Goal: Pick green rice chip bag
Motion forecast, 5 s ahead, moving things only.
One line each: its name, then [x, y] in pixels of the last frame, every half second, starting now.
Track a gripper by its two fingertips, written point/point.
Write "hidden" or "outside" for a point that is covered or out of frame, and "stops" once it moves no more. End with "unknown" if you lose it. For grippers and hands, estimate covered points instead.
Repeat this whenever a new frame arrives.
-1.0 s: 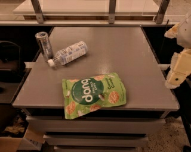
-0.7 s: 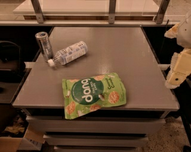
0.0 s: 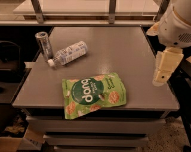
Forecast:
robot gripper: [157, 84]/[148, 33] [145, 89]/[131, 41] [132, 94]/[114, 50] [122, 99]/[101, 56] [116, 102]/[94, 60] [113, 103]/[91, 61] [110, 104]/[89, 63] [105, 106]/[87, 65] [103, 108]/[87, 67] [100, 105]/[89, 75] [98, 101]/[91, 81]

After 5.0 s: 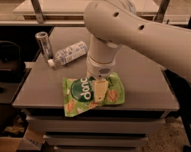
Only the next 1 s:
green rice chip bag: [93, 93] [97, 86] [101, 79]
robot gripper: [98, 101]/[91, 81] [101, 92]/[95, 74] [104, 84]/[98, 67]

